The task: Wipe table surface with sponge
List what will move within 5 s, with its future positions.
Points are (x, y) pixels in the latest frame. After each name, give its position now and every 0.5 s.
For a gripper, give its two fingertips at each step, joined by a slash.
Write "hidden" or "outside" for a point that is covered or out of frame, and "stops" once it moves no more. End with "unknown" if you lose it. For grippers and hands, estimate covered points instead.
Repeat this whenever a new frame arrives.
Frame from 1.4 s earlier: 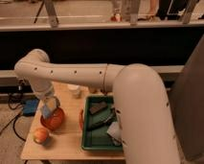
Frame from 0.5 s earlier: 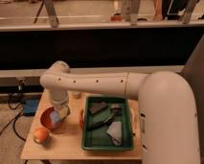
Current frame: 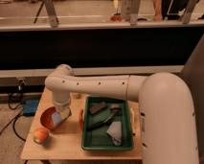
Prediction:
blue sponge: (57, 118) (57, 121) (57, 123) (58, 125) (58, 127) (59, 130) (59, 132) (59, 134) (58, 135) (58, 136) (60, 140)
robot's right gripper: (60, 117)/(59, 116) (61, 120)/(60, 119) (61, 124)/(60, 123) (61, 133)/(60, 132) (61, 133)/(59, 132) (61, 132)/(59, 131) (61, 132)/(60, 131) (61, 132)/(60, 131) (60, 133)/(59, 132) (60, 133)/(59, 133) (61, 137)/(60, 137)

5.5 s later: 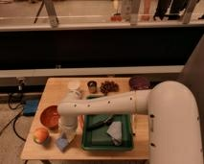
blue sponge: (62, 143) (69, 138) (66, 129) (59, 129) (57, 140) (63, 141) (66, 137) (64, 131) (57, 133) (55, 144) (64, 142)
red bowl: (52, 117) (52, 117) (52, 117) (48, 116) stops
robot's right gripper: (64, 141)/(62, 140) (71, 135)/(70, 134) (68, 127)/(67, 126) (61, 127)/(60, 127) (60, 137)/(58, 136) (62, 141)/(61, 140) (68, 135)/(67, 134) (66, 128)/(65, 128) (60, 130)/(58, 130) (57, 141)/(56, 140) (66, 141)/(65, 140)

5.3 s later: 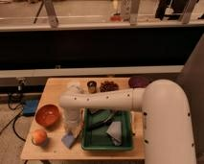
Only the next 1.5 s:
blue sponge: (69, 140) (67, 131) (59, 135) (59, 142)
robot's right gripper: (70, 137)/(69, 137) (68, 128)/(67, 127) (61, 131)/(60, 130) (59, 140)/(58, 139)

